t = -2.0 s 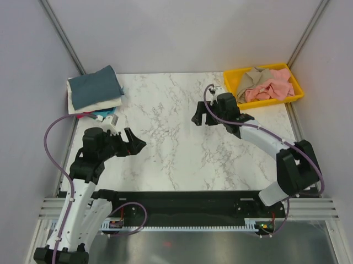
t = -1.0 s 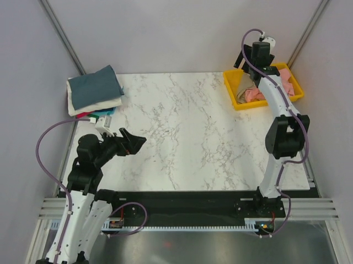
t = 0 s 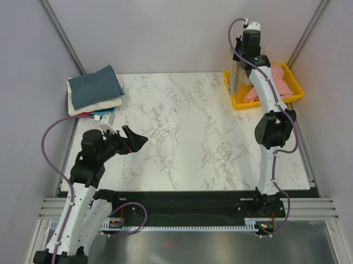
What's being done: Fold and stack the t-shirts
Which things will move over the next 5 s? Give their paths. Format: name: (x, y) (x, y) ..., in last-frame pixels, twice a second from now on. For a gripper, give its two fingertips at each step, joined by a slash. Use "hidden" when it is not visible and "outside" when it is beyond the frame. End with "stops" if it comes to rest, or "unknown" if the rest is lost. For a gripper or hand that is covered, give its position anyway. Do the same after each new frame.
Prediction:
tan t-shirt: (242, 76) (231, 103) (222, 132) (221, 138) (222, 137) (227, 128) (226, 120) (226, 120) (226, 120) (224, 120) (205, 125)
pink t-shirt: (270, 86) (211, 98) (209, 102) (209, 103) (211, 100) (224, 75) (253, 46) (251, 76) stops
robot's right gripper: (238, 52)/(238, 52) (241, 61)/(261, 67) (233, 117)/(251, 122) (234, 103)/(250, 108) (235, 102)/(235, 102) (263, 3)/(263, 3) (272, 17)/(272, 17) (248, 78)/(264, 84) (201, 77)/(218, 79) (200, 108)/(210, 108) (176, 136)/(176, 136)

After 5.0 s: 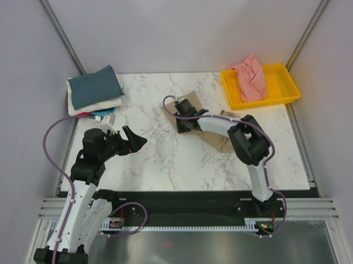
tan t-shirt: (206, 124) (177, 156) (173, 160) (173, 160) (176, 158) (184, 157) (193, 158) (193, 158) (193, 158) (193, 158) (200, 151)
robot's left gripper: (132, 142)/(146, 139) (125, 143)/(139, 138) (118, 143)/(133, 138) (118, 143)/(133, 138) (118, 143)/(133, 138) (119, 143)/(134, 138) (121, 143)/(135, 139) (124, 144)/(138, 139) (124, 143)/(138, 139) (123, 143)/(137, 139) (130, 149)/(142, 145)
robot's right gripper: (179, 131)/(179, 131) (167, 151)/(184, 145) (171, 137)/(185, 131) (183, 131)/(185, 130) (199, 108)/(199, 108) (232, 150)/(252, 154) (219, 130)/(233, 133) (228, 139)/(239, 144) (228, 142)/(238, 147) (231, 145)/(231, 145) (258, 105)/(258, 105)

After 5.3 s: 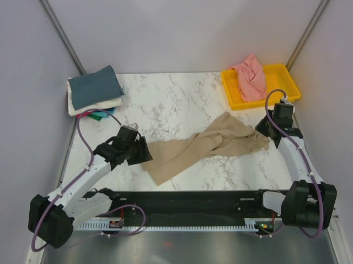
tan t-shirt: (204, 146) (204, 146) (204, 146) (203, 146) (201, 138) (201, 143) (200, 147) stops
robot's left gripper: (142, 160)/(151, 158) (139, 169)/(147, 166) (145, 167)/(146, 166) (147, 151)/(147, 151) (127, 123)/(127, 123) (128, 119)/(133, 117) (134, 136)/(143, 134) (147, 171)/(155, 168) (145, 170)/(154, 167) (149, 169)/(152, 168) (152, 170)/(152, 170)
robot's right gripper: (257, 127)/(257, 127) (254, 128)/(254, 128) (253, 129)/(253, 129) (252, 128)/(252, 128) (268, 106)/(268, 106) (272, 109)/(272, 109) (259, 122)/(259, 122) (257, 123)/(257, 123) (255, 125)/(255, 125) stops

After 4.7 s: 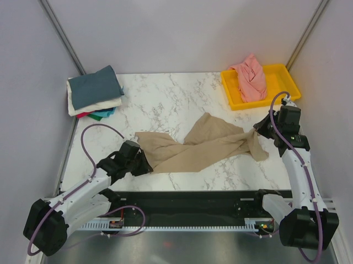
tan t-shirt: (200, 147) (200, 147) (199, 148) (199, 148) (199, 148) (201, 146) (203, 138) (216, 148) (206, 160) (184, 146) (184, 145)
robot's left gripper: (151, 170)/(152, 170) (151, 171)/(154, 170) (151, 179)/(156, 178) (147, 181)/(154, 179) (154, 177)/(154, 177) (158, 164)/(158, 164) (142, 138)/(142, 138) (62, 121)/(62, 121) (96, 86)/(96, 86) (99, 111)/(112, 108) (119, 122)/(134, 116)
robot's right gripper: (255, 126)/(255, 126) (255, 127)/(255, 127) (255, 127)/(255, 127) (255, 127)/(255, 127) (255, 128)/(255, 128) (255, 127)/(255, 127) (274, 102)/(274, 102) outside (299, 30)/(299, 30) (208, 80)/(223, 82) (205, 90)/(220, 91)

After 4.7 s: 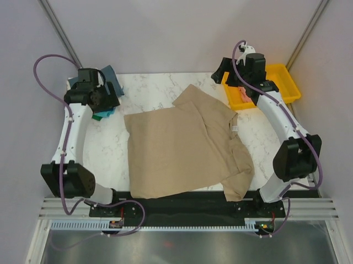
tan t-shirt: (185, 146) (183, 145) (178, 142) (172, 130) (172, 128) (172, 128) (172, 128) (173, 128) (173, 128) (173, 128) (187, 134)
robot's left gripper: (101, 110)/(118, 104) (137, 137)/(150, 132) (132, 129)/(144, 124) (119, 114)/(131, 110) (119, 117)/(133, 113) (127, 145)/(139, 142) (128, 144)/(139, 141) (128, 145)/(140, 141) (134, 151)/(144, 146) (132, 156)/(142, 151) (126, 157)/(136, 151)
robot's right gripper: (213, 76)/(228, 78) (195, 105)/(209, 107) (192, 102)/(205, 104) (195, 85)/(208, 89) (197, 83)/(209, 88) (225, 144)/(238, 150) (226, 157)/(227, 157) (234, 145)/(248, 154) (216, 122)/(231, 126) (222, 125)/(222, 125) (259, 136)/(259, 136)

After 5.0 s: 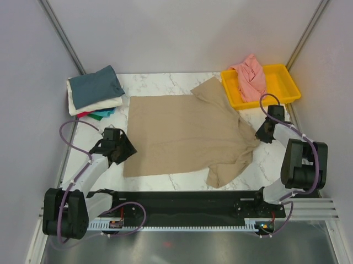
tan t-shirt: (189, 135) (189, 135) (189, 135) (189, 135) (189, 135) (189, 135) (189, 136) (189, 136) (189, 136) (189, 134) (187, 125)
robot's left gripper: (126, 157)/(136, 151) (127, 153)/(136, 147) (129, 142)/(139, 138) (131, 143)/(141, 139) (131, 143)/(141, 140) (131, 143)/(141, 140) (130, 148)/(140, 144) (133, 177)/(142, 173) (133, 182)/(139, 179) (137, 176)/(137, 176) (129, 152)/(129, 152)
robot's right gripper: (257, 137)/(260, 139) (252, 130)/(266, 140) (220, 156)/(228, 158) (217, 169)/(225, 170) (221, 171)/(223, 171) (225, 168)/(225, 168) (230, 166)/(230, 166) (225, 163)/(225, 163) (224, 163)/(224, 163) (227, 162)/(227, 162) (222, 133)/(222, 133)

